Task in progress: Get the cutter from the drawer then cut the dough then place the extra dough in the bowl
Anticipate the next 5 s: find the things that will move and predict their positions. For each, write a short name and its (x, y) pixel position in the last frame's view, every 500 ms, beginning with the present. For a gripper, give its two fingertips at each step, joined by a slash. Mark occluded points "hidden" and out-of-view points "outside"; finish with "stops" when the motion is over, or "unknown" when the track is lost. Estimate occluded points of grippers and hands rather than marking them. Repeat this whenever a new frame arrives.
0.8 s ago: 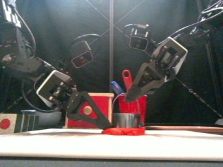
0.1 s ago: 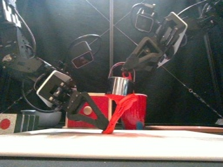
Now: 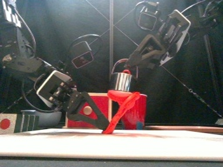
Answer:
round metal cutter with handle: (123, 78) (143, 80) (169, 108) (174, 116) (175, 118) stops
red dough ring: (122, 112) (126, 131) stops
red dough disc: (120, 96) (128, 130) stops
left gripper: (108, 128)/(110, 127) (109, 129)/(111, 127) (112, 113)/(114, 111) (110, 117)/(115, 114) (109, 123)/(116, 120) (109, 126)/(117, 122) (108, 129)/(118, 126) (108, 131)/(119, 128) (110, 131)/(118, 128) (113, 130)/(116, 129) (115, 124)/(118, 123)
right gripper: (127, 68)/(125, 66) (145, 70)/(143, 68) (167, 98)/(164, 95) (172, 104)/(169, 102) (174, 107)/(170, 104) stops

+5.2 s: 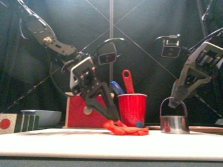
red dough ring: (125, 129) (125, 107) (122, 87) (109, 74) (103, 59) (76, 64) (53, 82) (44, 94) (43, 98) (46, 97) hidden
red dough disc: (128, 130) (126, 124) (121, 118) (107, 109) (94, 123) (92, 128) stops
left gripper: (116, 121)/(119, 120) (121, 92)/(124, 90) (123, 66)/(126, 64) (110, 50)/(113, 49) (104, 37)/(106, 36) (78, 45)/(80, 43) (55, 65)/(58, 64) (47, 78)/(49, 77) (45, 82)/(48, 81) (46, 83)/(49, 81) (43, 85)/(49, 82)
right gripper: (172, 107)/(169, 105) (173, 108)/(170, 106) (174, 109)/(170, 106) (174, 110)/(171, 108) (175, 112)/(171, 110) (175, 113)/(171, 111) (175, 114)/(171, 111) (173, 112)/(169, 109) (170, 111)/(166, 109) (171, 114)/(166, 112) (170, 114)/(165, 113)

